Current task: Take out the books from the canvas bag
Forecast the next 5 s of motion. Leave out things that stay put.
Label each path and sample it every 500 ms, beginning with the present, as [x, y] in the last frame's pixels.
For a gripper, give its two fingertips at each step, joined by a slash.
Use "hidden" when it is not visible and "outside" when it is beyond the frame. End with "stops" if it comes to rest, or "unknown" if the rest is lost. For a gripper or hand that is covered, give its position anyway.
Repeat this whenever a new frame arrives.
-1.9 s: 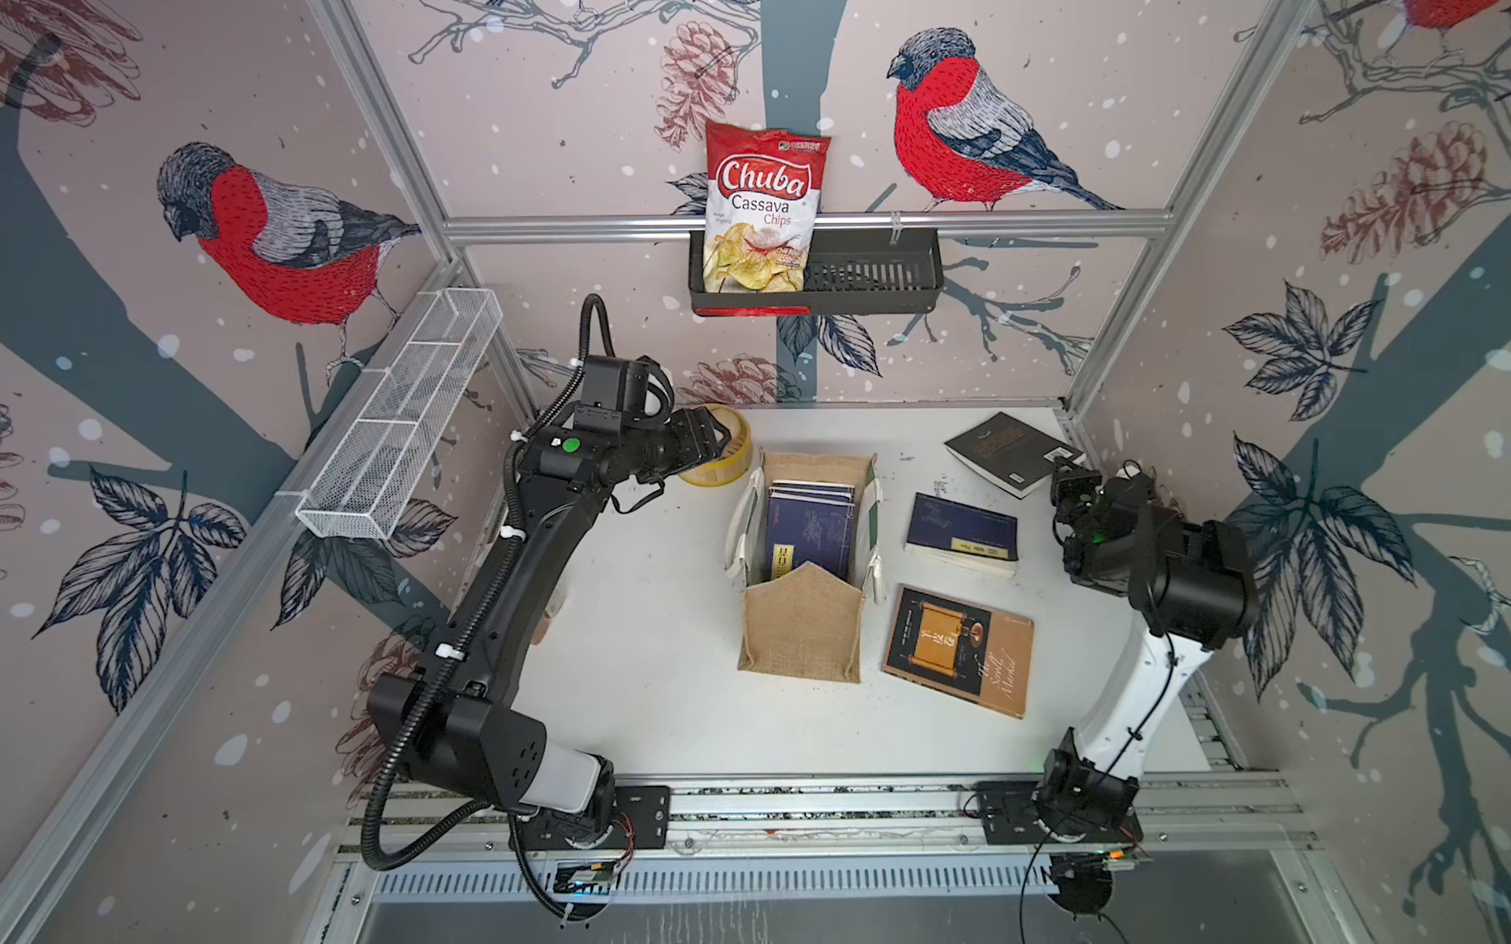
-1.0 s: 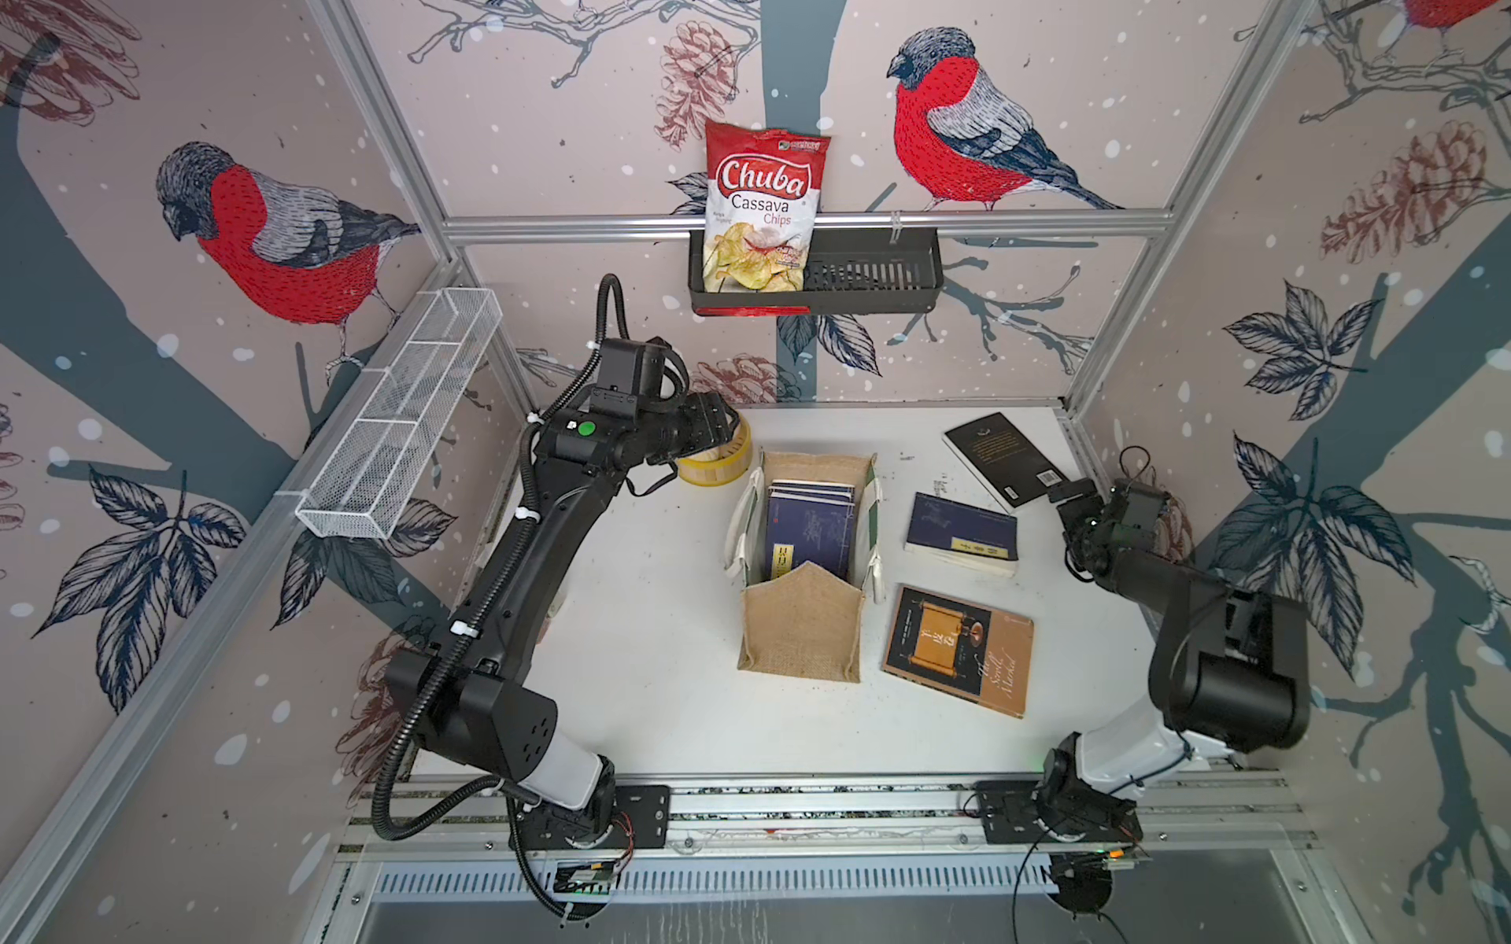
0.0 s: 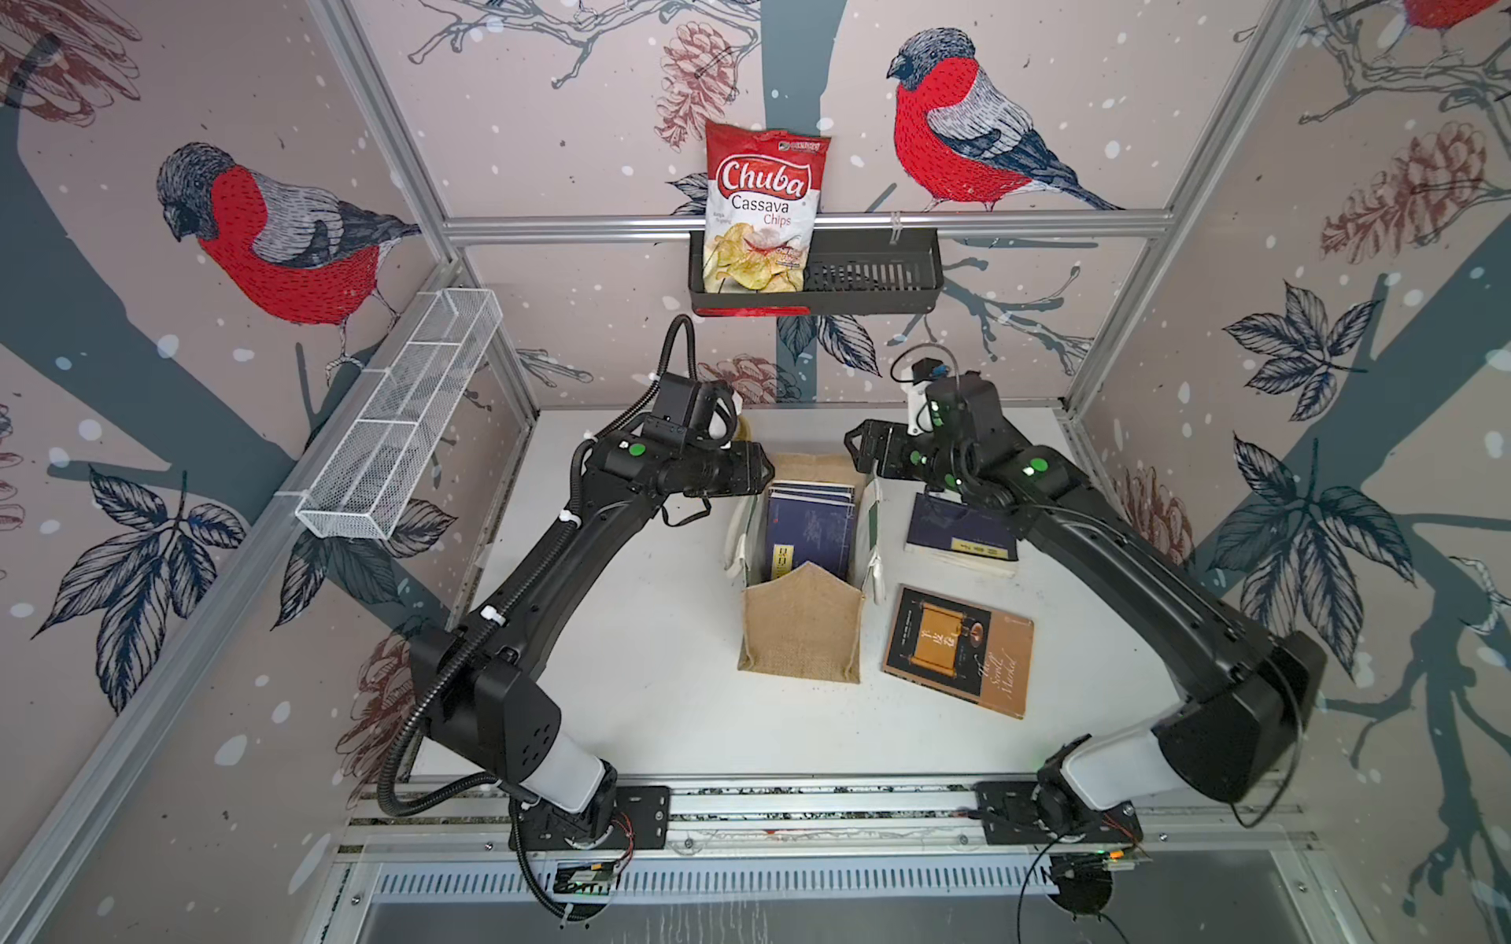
navy book with yellow label: [807, 543] [807, 543] [807, 544] [806, 554] [805, 560] [803, 565] [799, 570] stops
robot's left gripper: [741, 473]/[772, 471] [737, 500]/[768, 499] [741, 518]/[767, 520] [738, 527]/[756, 529] [740, 545]/[754, 547] [742, 545]/[756, 548] [740, 552]/[753, 555] [736, 549]/[750, 553] [726, 531]/[749, 537] [719, 508]/[750, 516] [710, 544]/[761, 558]
robot's right gripper: [847, 439]/[896, 445] [798, 470]/[832, 458] [791, 496]/[822, 482] [794, 511]/[825, 499] [791, 515]/[823, 503] [792, 526]/[824, 513] [774, 559]/[802, 542] [781, 565]/[798, 552] [791, 554]/[792, 553] [794, 537]/[795, 536] [777, 592]/[819, 553]

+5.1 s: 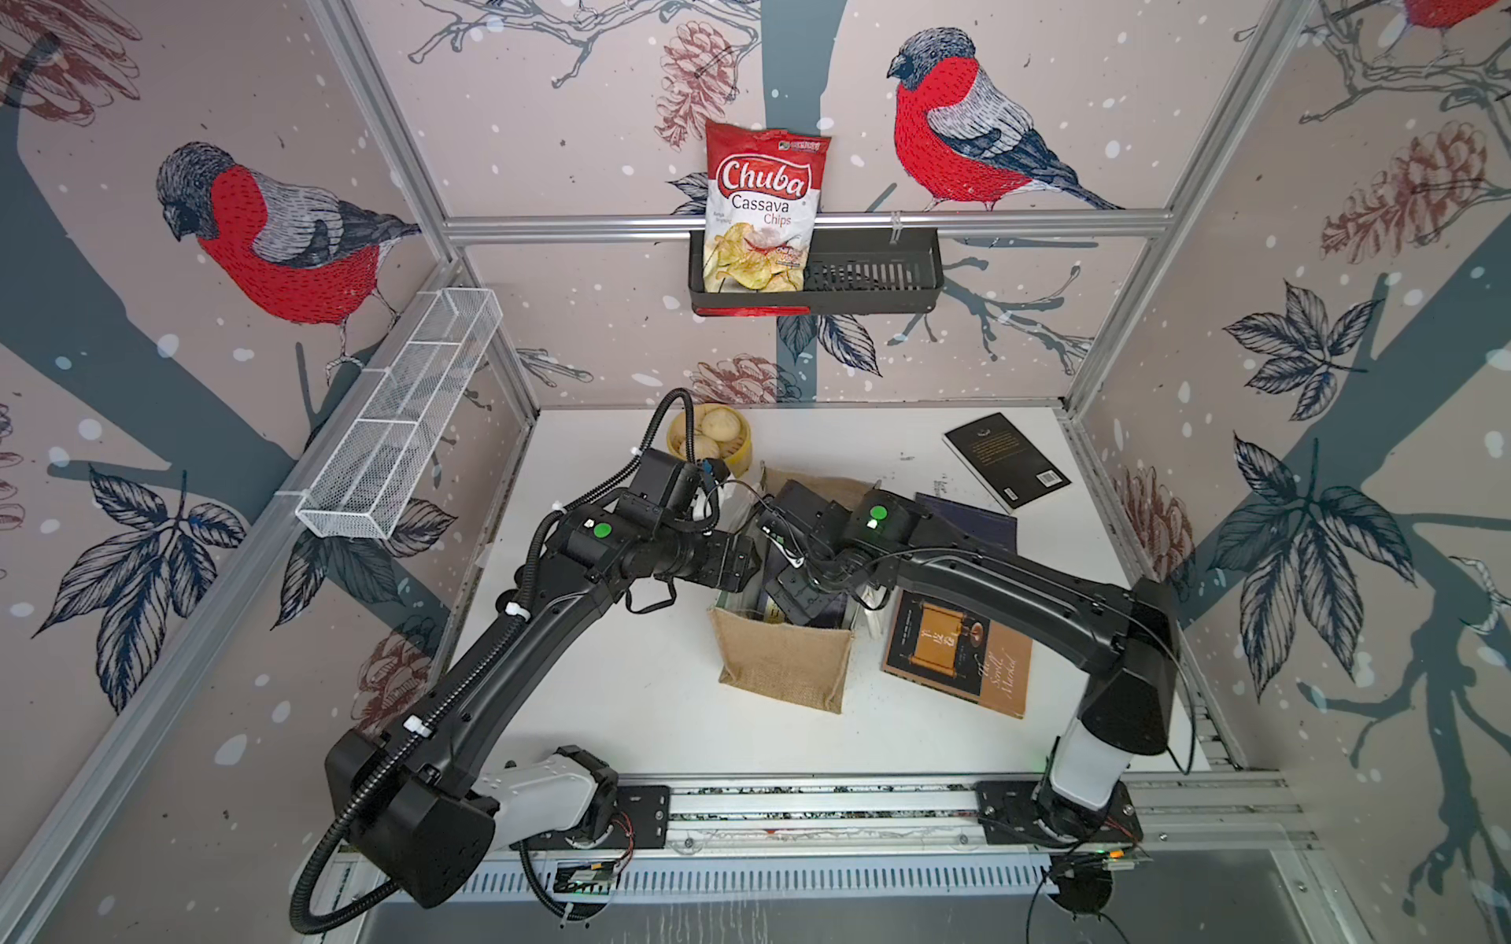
robot's left gripper: [708, 552]/[758, 565] [697, 580]/[743, 590] [694, 604]/[733, 613] [697, 594]/[733, 606] [707, 573]/[746, 583] [710, 561]/[764, 571] [725, 619]/[783, 613] [751, 584]/[786, 580] [771, 526]/[774, 527] [744, 490]/[775, 499] [714, 517]/[771, 522]
robot's right gripper: [784, 601]/[827, 562] [780, 621]/[823, 579] [790, 603]/[805, 589] [803, 530]/[812, 527] [825, 462]/[876, 453] [827, 485]/[873, 468] [847, 493]/[852, 491] [876, 511]/[879, 511] [871, 522]/[874, 522] [845, 557]/[881, 560] [850, 509]/[898, 511]

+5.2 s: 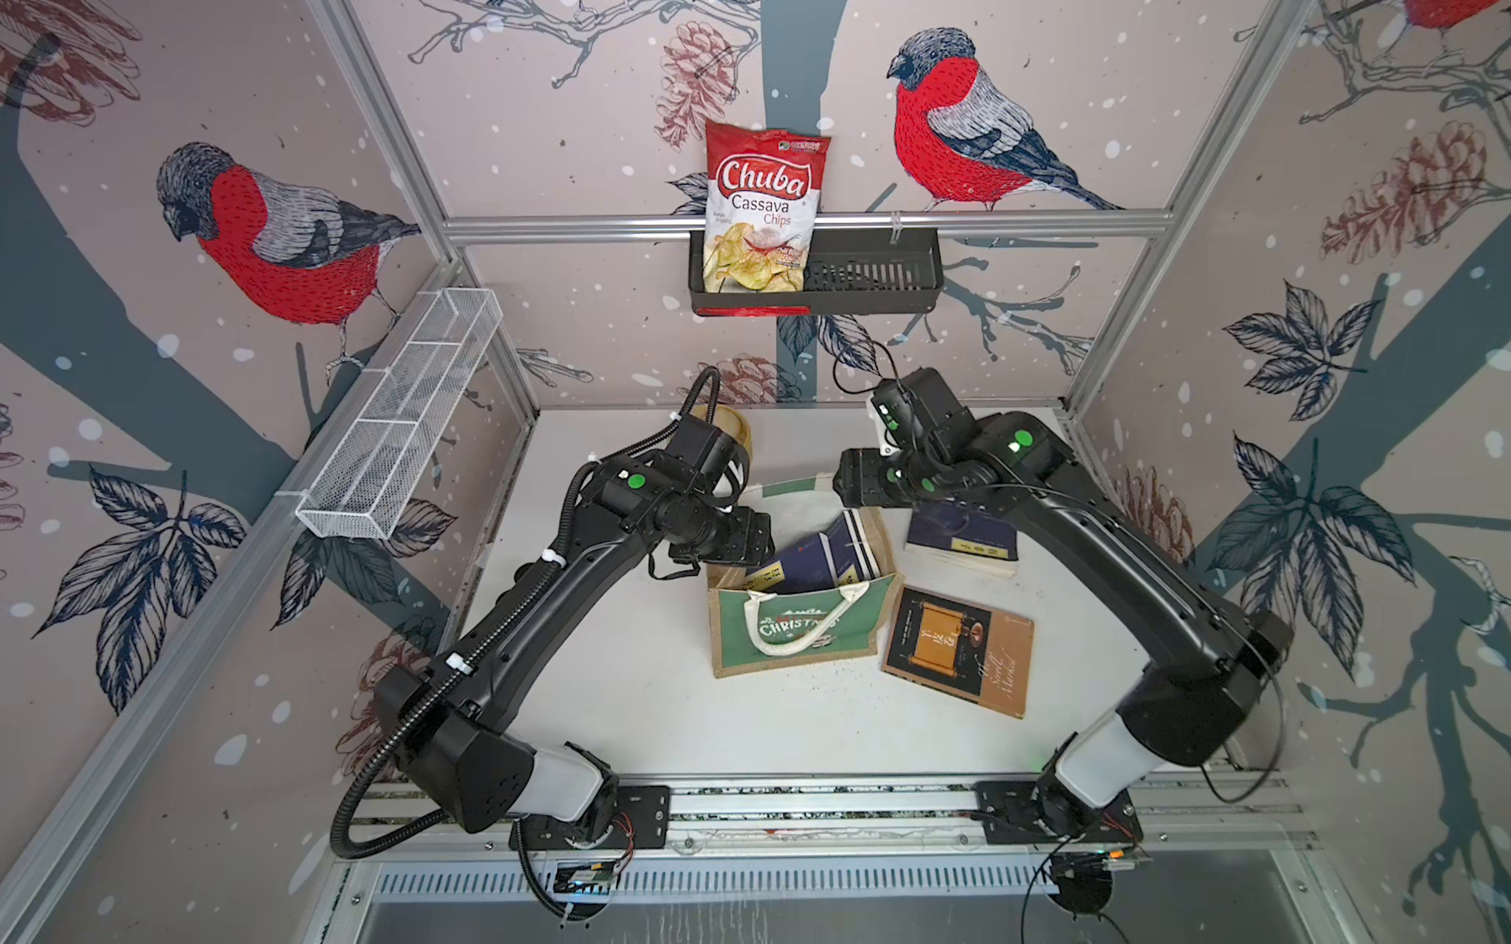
navy book with yellow label: [807, 571] [804, 578] [796, 590] [792, 588] [793, 578] [796, 572] [797, 567] [797, 563] [795, 555] [798, 518] [830, 444]
robot's left gripper: [721, 550]/[771, 552] [731, 597]/[765, 600] [728, 624]/[760, 630] [730, 622]/[762, 631] [733, 621]/[763, 631] [735, 614]/[766, 624] [732, 602]/[764, 612] [731, 595]/[763, 605] [723, 573]/[760, 585] [715, 527]/[755, 538] [705, 476]/[745, 481]
robot's right gripper: [835, 485]/[881, 485] [810, 572]/[841, 569] [811, 582]/[852, 578] [789, 574]/[830, 574] [777, 559]/[797, 561] [757, 555]/[773, 555] [769, 556]/[779, 554] [771, 556]/[774, 556] [777, 545]/[781, 545] [804, 492]/[808, 492] [858, 421]/[862, 421]

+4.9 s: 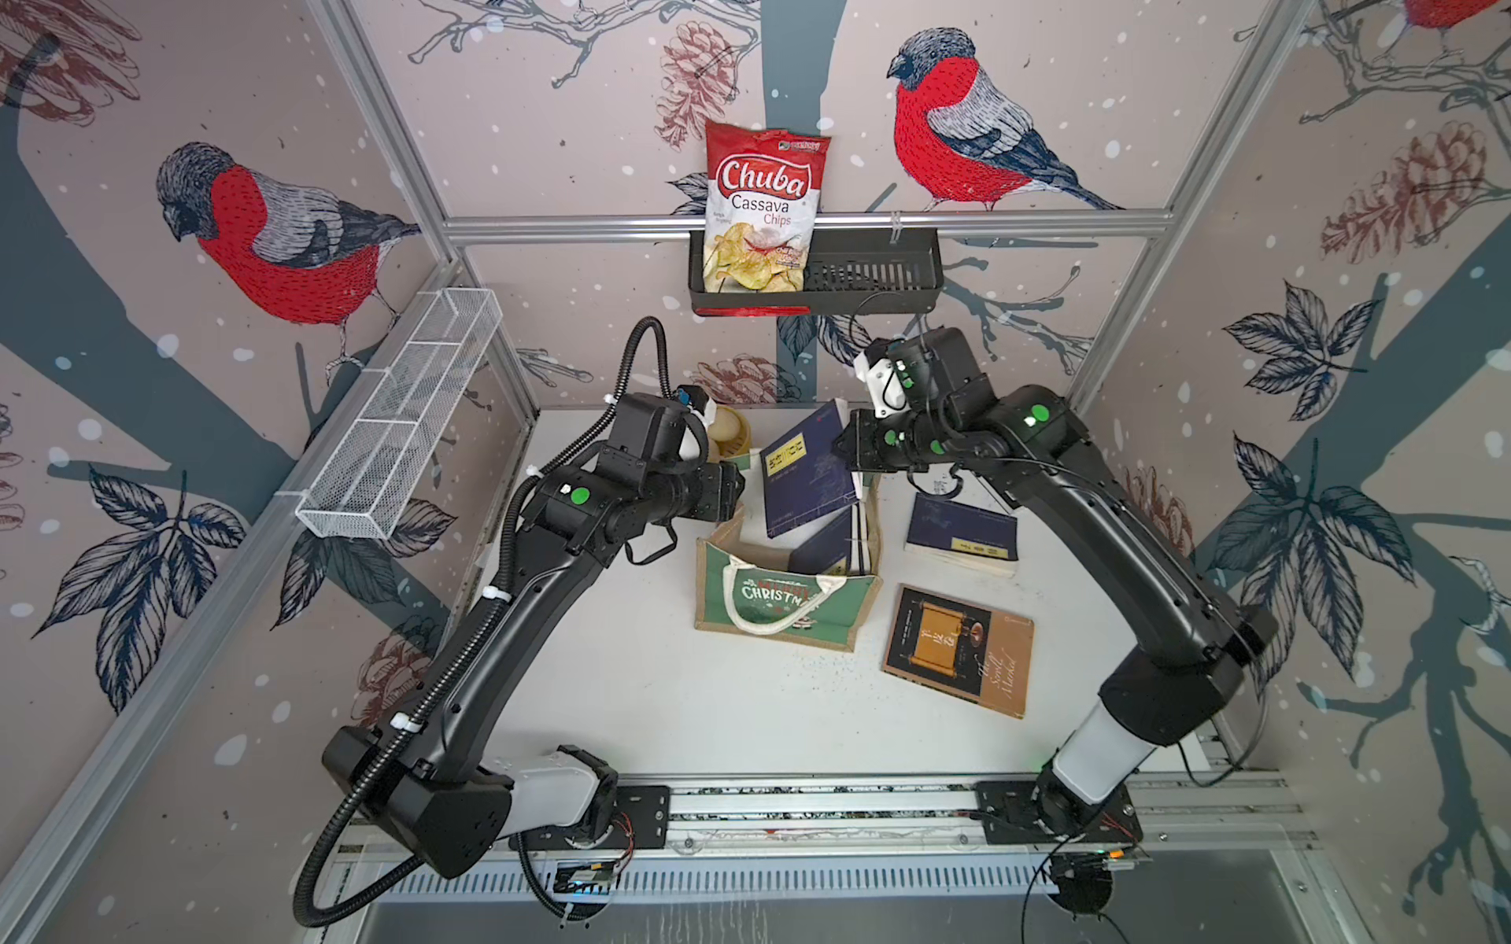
navy book with yellow label: [807, 467] [892, 380] [917, 391] [888, 409] [925, 451] [892, 434] [886, 437] [881, 439] [881, 439] hidden [881, 439]
robot's left gripper: [701, 477]/[742, 483] [706, 502]/[746, 509] [711, 522]/[749, 528] [712, 525]/[749, 531] [719, 531]/[755, 537] [720, 535]/[756, 542] [710, 531]/[747, 539] [713, 507]/[751, 514] stops
robot's right gripper: [833, 447]/[837, 447] [930, 371]/[934, 373] [944, 369]/[947, 372] [916, 414]/[919, 416] [945, 456]/[947, 458] [911, 440]/[912, 443] [890, 433]/[914, 470] [864, 451]/[904, 487] [868, 430]/[906, 455] [813, 509]/[849, 522] [813, 529]/[851, 540]

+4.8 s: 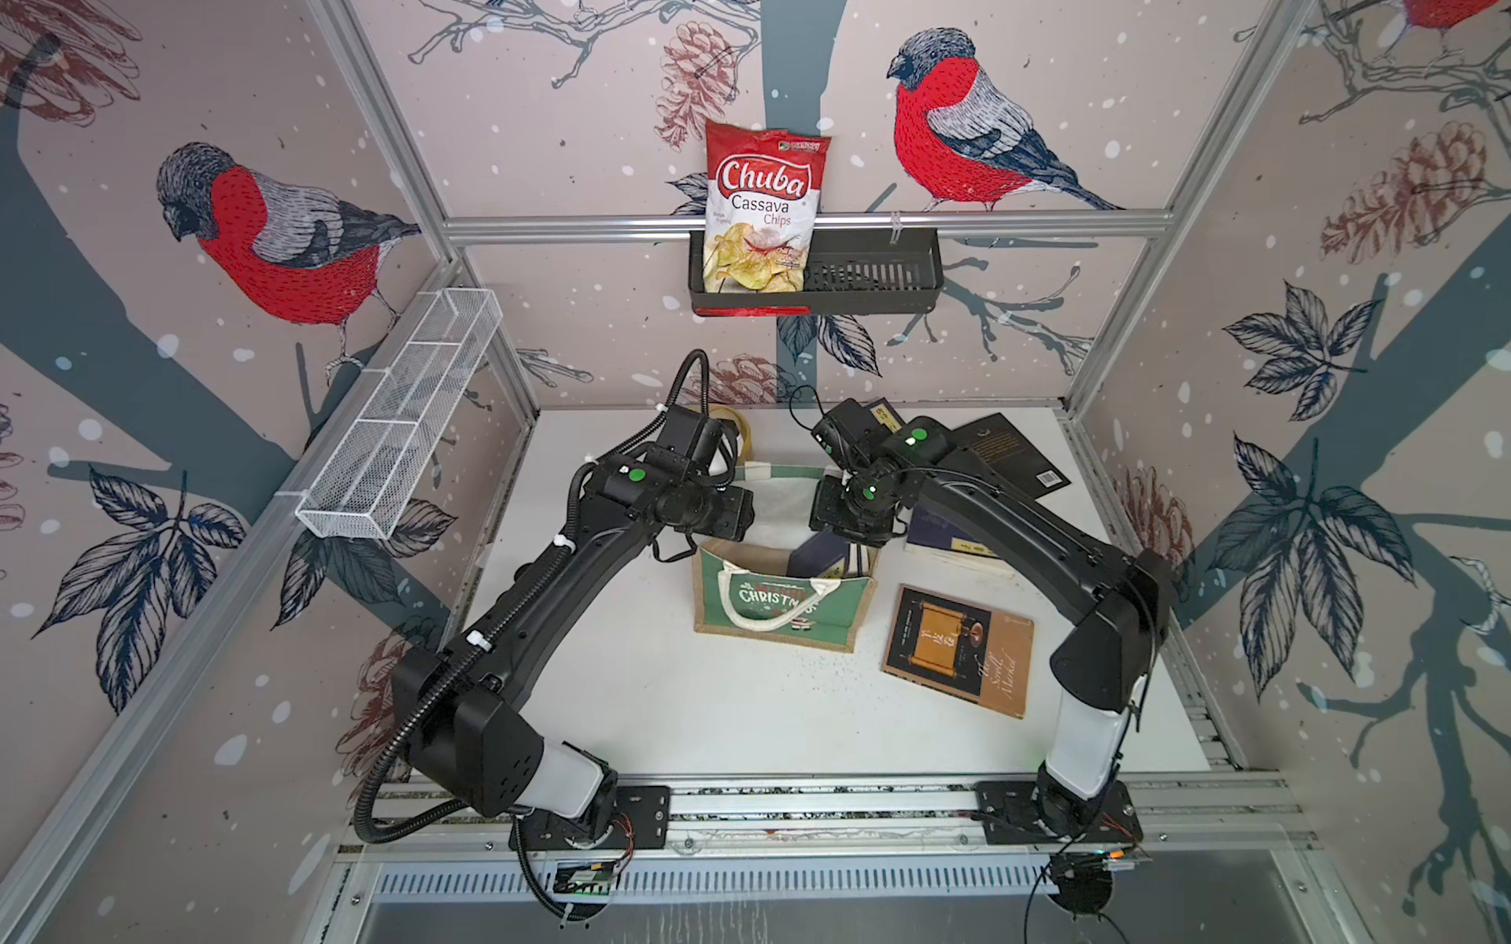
navy book with yellow label: [819, 559] [819, 560] [819, 561] [805, 559] [788, 557] [785, 559] stops
robot's left gripper: [718, 511]/[752, 518] [718, 512]/[752, 520] [719, 513]/[752, 521] [720, 514]/[754, 523] [719, 514]/[753, 523] [719, 514]/[753, 523] [718, 514]/[751, 522] [717, 529]/[751, 538] [721, 543]/[754, 553] [725, 563]/[757, 576] [731, 573]/[763, 590]
robot's right gripper: [814, 526]/[850, 537] [814, 523]/[861, 535] [808, 526]/[854, 537] [805, 530]/[846, 538] [806, 532]/[820, 534] [806, 530]/[806, 531] [794, 512]/[797, 512] [808, 518]/[850, 521] [804, 534]/[845, 536] [802, 546]/[817, 548] [797, 531]/[800, 531]

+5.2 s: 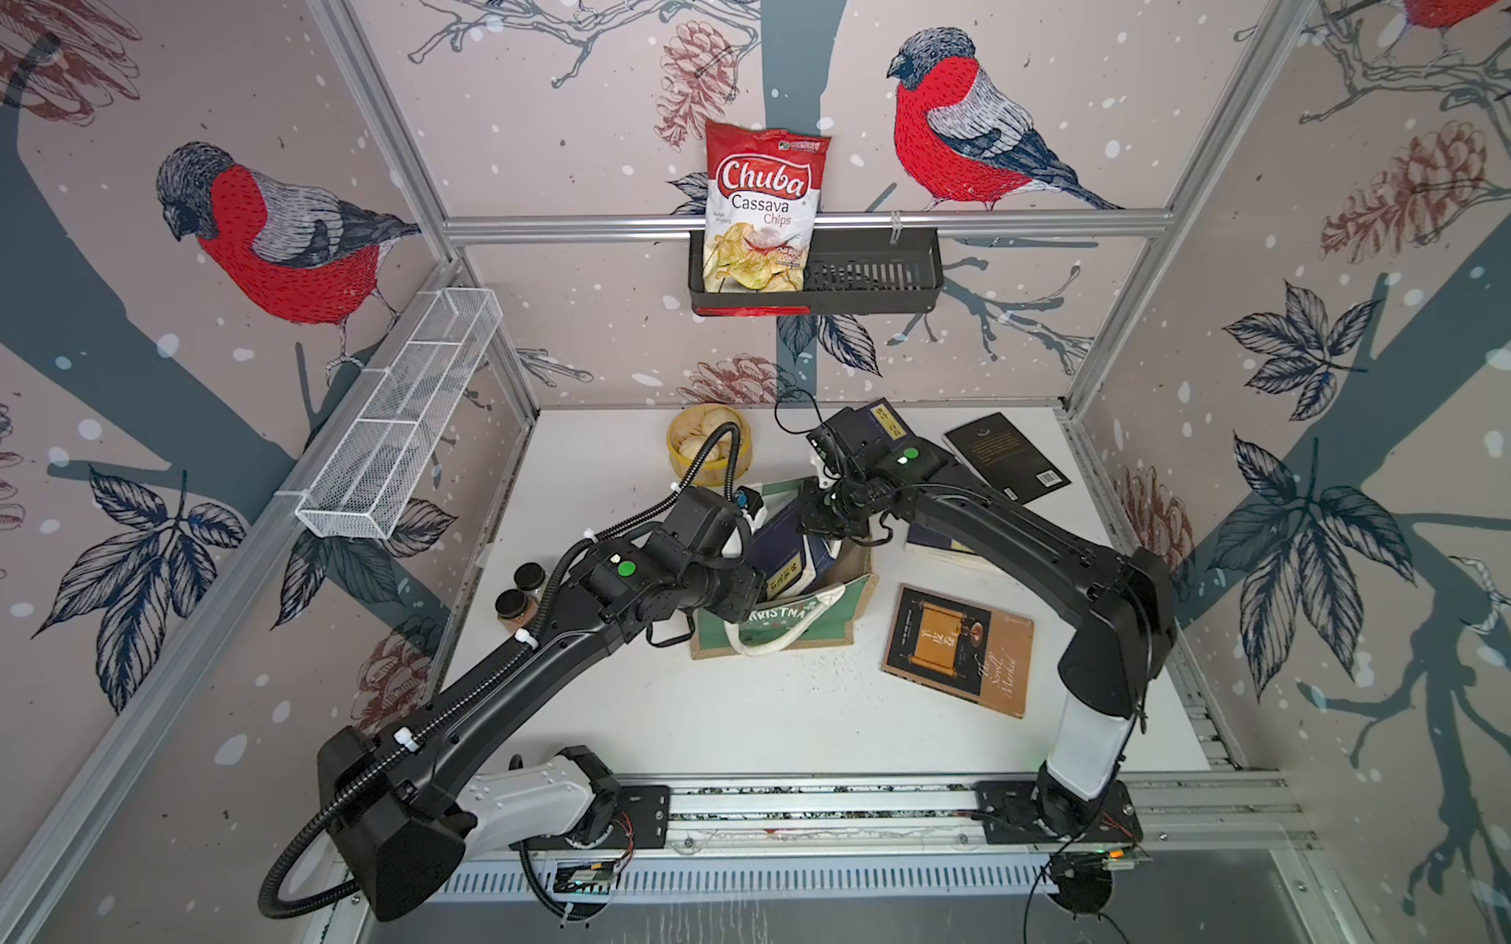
navy book with yellow label: [774, 552] [774, 557] [789, 559] [787, 566] [786, 568] [773, 561] [766, 549] [762, 542] [760, 535] [777, 513] [805, 472]
robot's left gripper: [731, 572]/[763, 588] [731, 570]/[761, 587] [733, 570]/[761, 585] [733, 570]/[760, 585] [734, 569]/[761, 584] [734, 569]/[760, 583] [730, 566]/[756, 580] [723, 559]/[748, 572] [715, 549]/[737, 559] [708, 537]/[727, 544] [694, 525]/[709, 528]
robot's right gripper: [798, 527]/[801, 527] [793, 513]/[812, 514] [804, 502]/[836, 504] [796, 535]/[835, 538] [795, 552]/[842, 559] [779, 548]/[794, 550] [757, 551]/[770, 553] [758, 551]/[759, 551] [769, 521]/[771, 521] [791, 491]/[793, 491] [864, 433]/[866, 433]

